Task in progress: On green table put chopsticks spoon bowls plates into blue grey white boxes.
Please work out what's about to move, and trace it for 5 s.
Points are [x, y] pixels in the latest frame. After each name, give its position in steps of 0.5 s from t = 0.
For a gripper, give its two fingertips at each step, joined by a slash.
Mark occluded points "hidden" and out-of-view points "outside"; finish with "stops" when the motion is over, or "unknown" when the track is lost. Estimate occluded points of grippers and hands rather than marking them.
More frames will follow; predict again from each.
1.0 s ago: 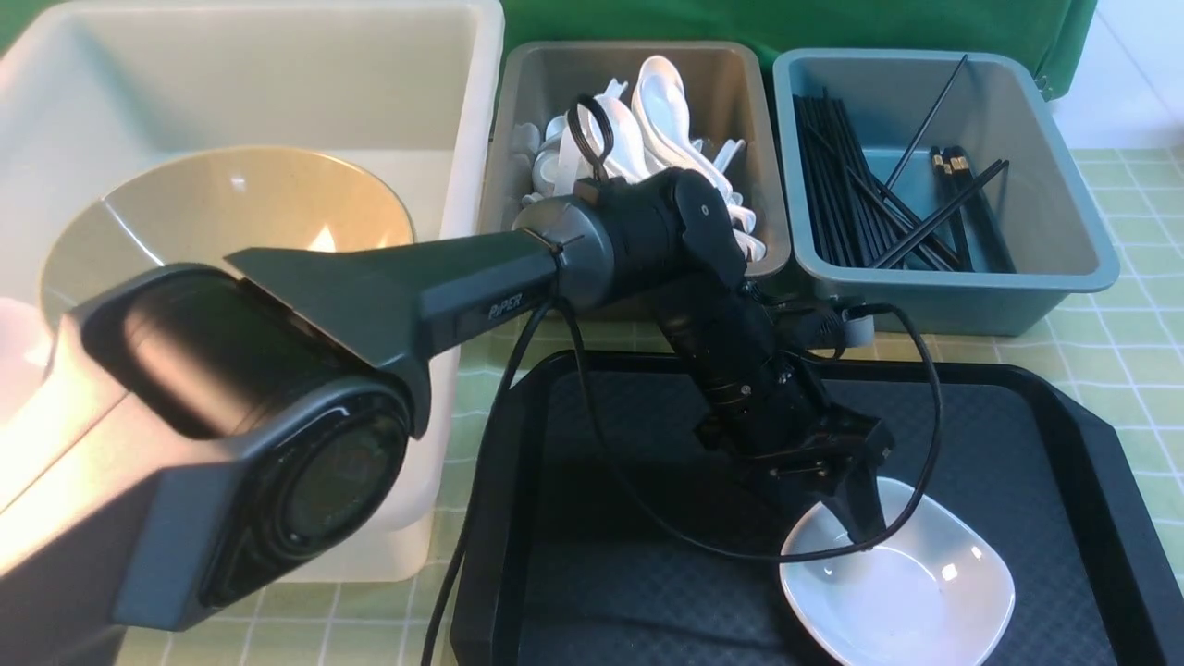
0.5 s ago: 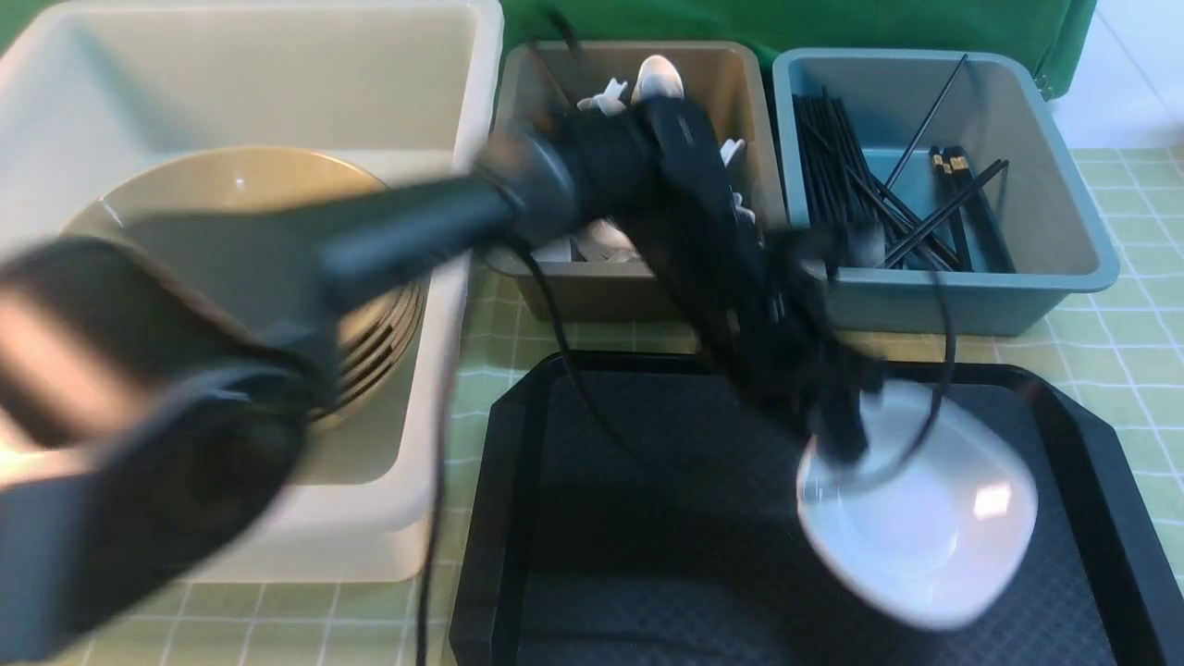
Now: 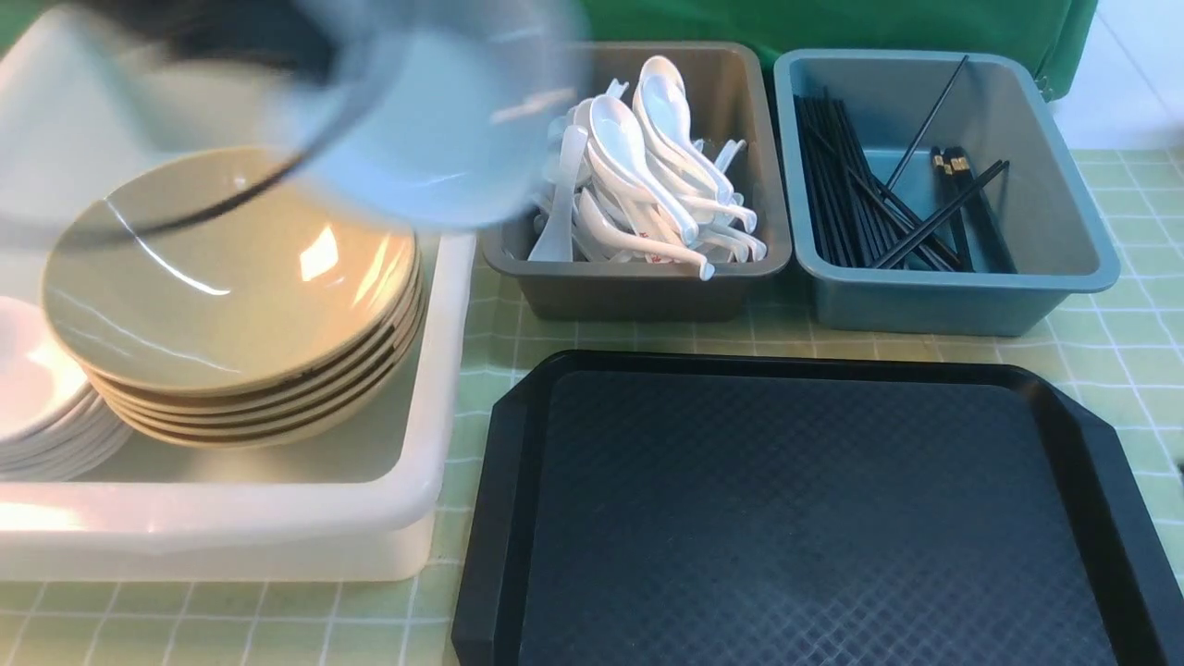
small white dish: [431, 104] [123, 245] [0, 332] [1, 356] stops
robot's left gripper: [322, 79]/[324, 79] outside outside outside outside outside/[51, 227] [143, 579]/[169, 585] outside outside [76, 664]/[76, 664] [45, 619]/[45, 619]
robot's right gripper: outside [907, 344]/[913, 314] [901, 360]/[906, 326] [900, 358]/[905, 321] [873, 366]/[879, 329] [874, 333]/[886, 302] outside outside outside outside outside

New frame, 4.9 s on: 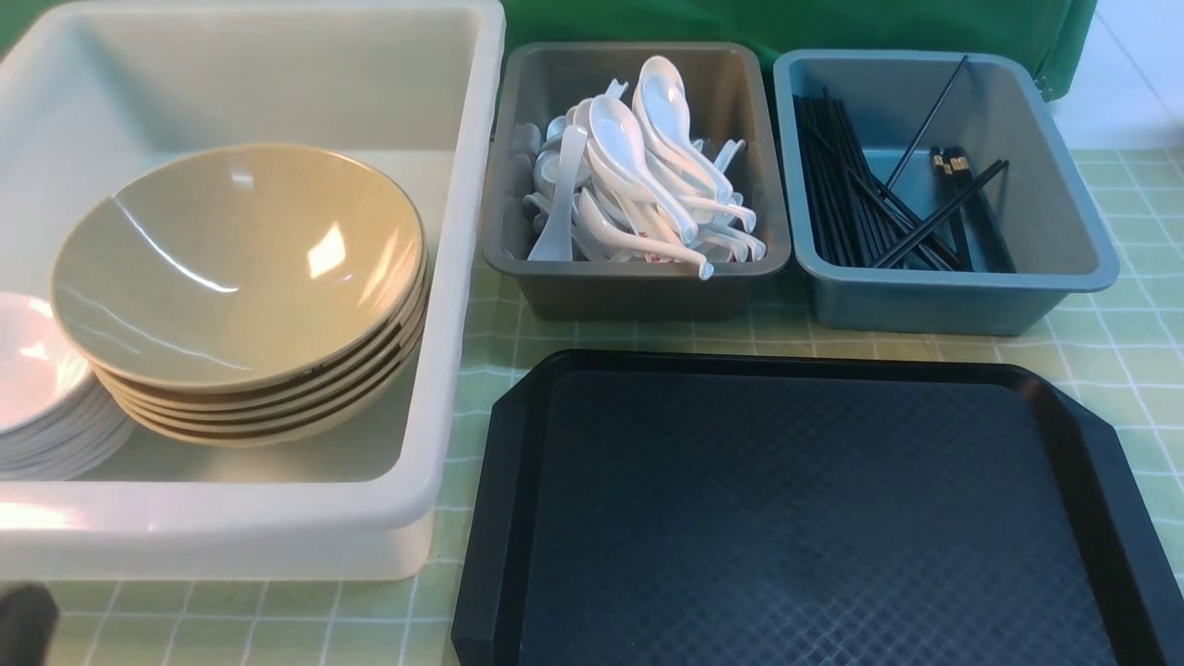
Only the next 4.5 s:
robot's left gripper: [23, 589]/[23, 589] [70, 602]/[70, 602] stops

